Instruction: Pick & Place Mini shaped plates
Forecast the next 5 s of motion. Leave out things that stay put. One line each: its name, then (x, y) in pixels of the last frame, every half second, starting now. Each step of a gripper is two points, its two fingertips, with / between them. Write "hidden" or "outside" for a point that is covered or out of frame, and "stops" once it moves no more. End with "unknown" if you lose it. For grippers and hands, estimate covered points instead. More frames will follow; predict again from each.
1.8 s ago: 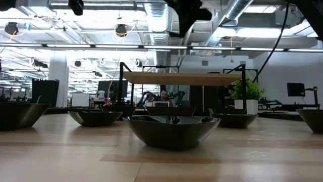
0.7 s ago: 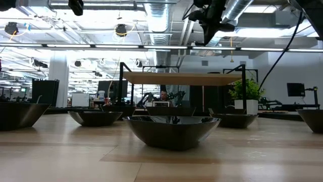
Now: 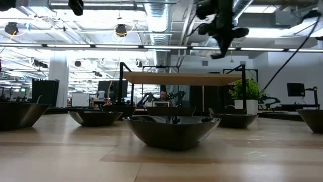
mini black plate: (218, 56) (214, 62) (212, 66) (213, 69) (213, 70) (213, 70) (213, 70) (213, 70) stops
robot's right gripper: (223, 56)/(223, 56) (219, 62)/(219, 62) (219, 66)/(219, 66) (218, 70)/(218, 70) (218, 70)/(218, 70) (217, 70)/(217, 70) (218, 70)/(218, 70) (217, 70)/(218, 70) (217, 70)/(219, 70) (216, 52)/(219, 52) (206, 71)/(208, 71)

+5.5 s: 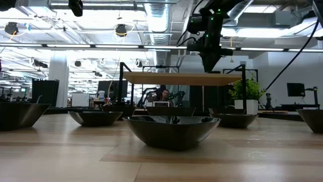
robot's right gripper: (204, 73)/(207, 73) (204, 56)/(206, 57) (243, 13)/(246, 15) (315, 4)/(318, 7) (291, 39)/(298, 41) (255, 77)/(259, 78) (256, 99)/(262, 100) (257, 97)/(266, 99) (255, 107)/(263, 110) (250, 115)/(257, 119) (247, 124)/(251, 127)

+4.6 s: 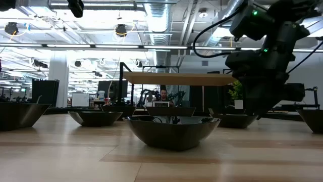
shallow black bowl: (234, 121) (238, 121) (238, 121) (233, 109) (216, 58) (197, 18) (191, 39) (185, 61) (181, 73) stops
robot's right gripper: (248, 118)/(254, 122) (247, 124)/(251, 126) (248, 124)/(250, 126) (247, 115)/(247, 115) (227, 51)/(227, 51) (199, 18)/(199, 18) (186, 49)/(186, 49) (188, 68)/(188, 68) (189, 72)/(189, 72) stops

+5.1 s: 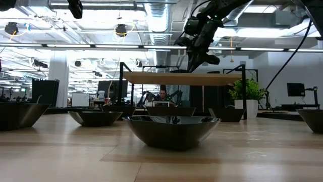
robot's right gripper: (187, 71)/(189, 72) (189, 53)/(192, 54) (232, 6)/(234, 10) outside outside outside outside outside outside outside outside

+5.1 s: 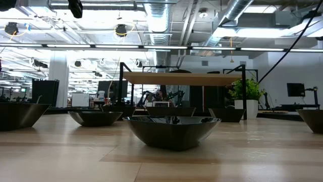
shallow black bowl: hidden hidden hidden hidden hidden hidden hidden hidden hidden (221, 1) (200, 14)
robot's right gripper: outside outside outside outside outside outside outside outside outside outside (212, 15)/(212, 15)

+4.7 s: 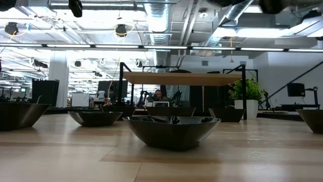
shallow black bowl: (221, 1) (185, 22) (176, 54) (177, 65) (178, 67) (179, 68) (179, 69) stops
robot's right gripper: (233, 2)/(233, 2) (195, 26)/(195, 26) (183, 61)/(183, 61) (186, 65)/(186, 65) (188, 67)/(188, 67) (188, 67)/(188, 67) (188, 70)/(188, 70) (189, 70)/(189, 70) (189, 70)/(189, 70) (188, 69)/(191, 70) (196, 35)/(197, 37)

